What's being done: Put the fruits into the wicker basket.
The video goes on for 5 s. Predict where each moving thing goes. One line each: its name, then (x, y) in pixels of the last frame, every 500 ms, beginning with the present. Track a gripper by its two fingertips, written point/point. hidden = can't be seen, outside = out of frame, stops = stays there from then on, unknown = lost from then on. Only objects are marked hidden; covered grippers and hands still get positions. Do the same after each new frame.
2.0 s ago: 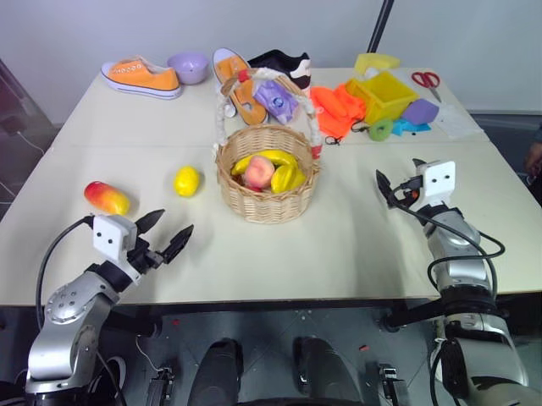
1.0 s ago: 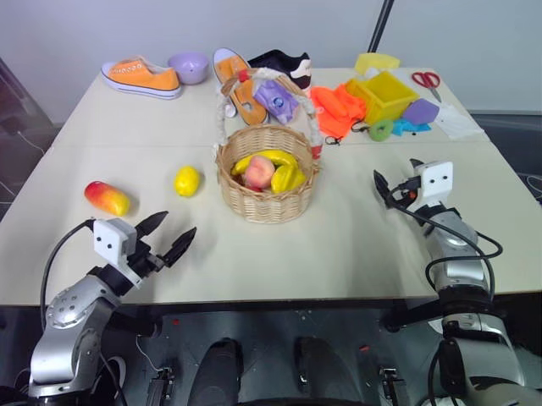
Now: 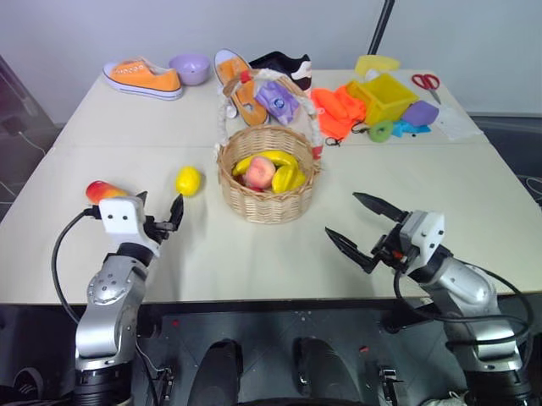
yellow lemon: (187, 181) (187, 181) (191, 180) (193, 182) (192, 183) (210, 171) (257, 146) (235, 169) (240, 168) stops
left gripper: (147, 191)/(181, 194) (152, 168)/(187, 166) (170, 173)/(203, 174) (178, 177)/(207, 182) (179, 180)/(205, 186) (196, 170)/(225, 176) (243, 147)/(277, 153) (201, 126)/(236, 141) (88, 184)/(138, 182) (58, 200)/(108, 196) (85, 185)/(118, 176)
right gripper: (325, 227)/(352, 193) (313, 239)/(335, 202) (309, 250)/(328, 209) (305, 248)/(324, 205) (303, 241)/(322, 198) (308, 229)/(330, 189) (313, 217)/(340, 180) (311, 210)/(339, 174) (297, 222)/(318, 180) (293, 219)/(313, 178) (288, 218)/(310, 178)

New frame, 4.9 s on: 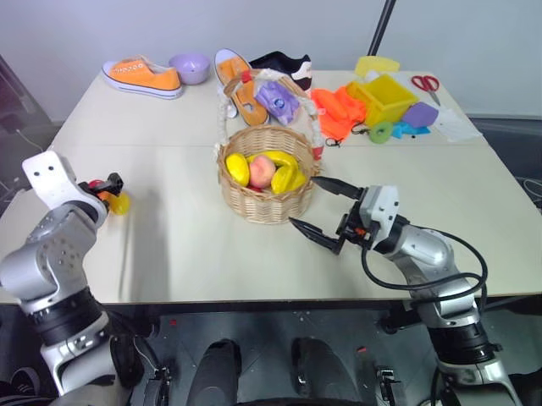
yellow lemon: (240, 168) (240, 168) (240, 168) (240, 168) (240, 168) (240, 168) (240, 168) (240, 168) (272, 154) (313, 137) (379, 134)
red and yellow mango: (107, 198) (113, 195) (117, 192) (107, 181) (213, 139) (275, 167) (284, 177) (284, 177) (308, 163) (338, 145) (394, 143)
wicker basket: (269, 162) (269, 162) (269, 162) (269, 162) (269, 162) (269, 162) (269, 162) (269, 162) (303, 150) (346, 135) (411, 140)
pink peach: (263, 172) (263, 172) (263, 172) (263, 172) (263, 172) (263, 172) (263, 172) (263, 172) (298, 159) (342, 143) (409, 144)
yellow starfruit: (288, 178) (288, 178) (288, 178) (288, 178) (288, 178) hidden hidden hidden hidden hidden (423, 161)
yellow banana: (266, 160) (266, 160) (266, 160) (266, 160) (266, 160) (266, 160) (266, 160) (266, 160) (304, 150) (352, 139) (423, 145)
left gripper: (83, 184)/(117, 174) (91, 193)/(121, 183) (103, 195)/(139, 188) (93, 187)/(123, 181) (196, 144)/(228, 148) (244, 136)/(277, 148) (197, 161)/(231, 176) (132, 191)/(168, 208) (160, 189)/(192, 210) (188, 188)/(215, 212) (224, 179)/(246, 208)
right gripper: (288, 217)/(310, 178) (287, 220)/(310, 180) (286, 228)/(307, 188) (287, 228)/(309, 187) (298, 209)/(323, 173) (304, 205)/(333, 173) (310, 191)/(342, 163) (317, 173)/(351, 150) (351, 152)/(378, 136) (394, 132)/(414, 125) (462, 134)/(476, 132)

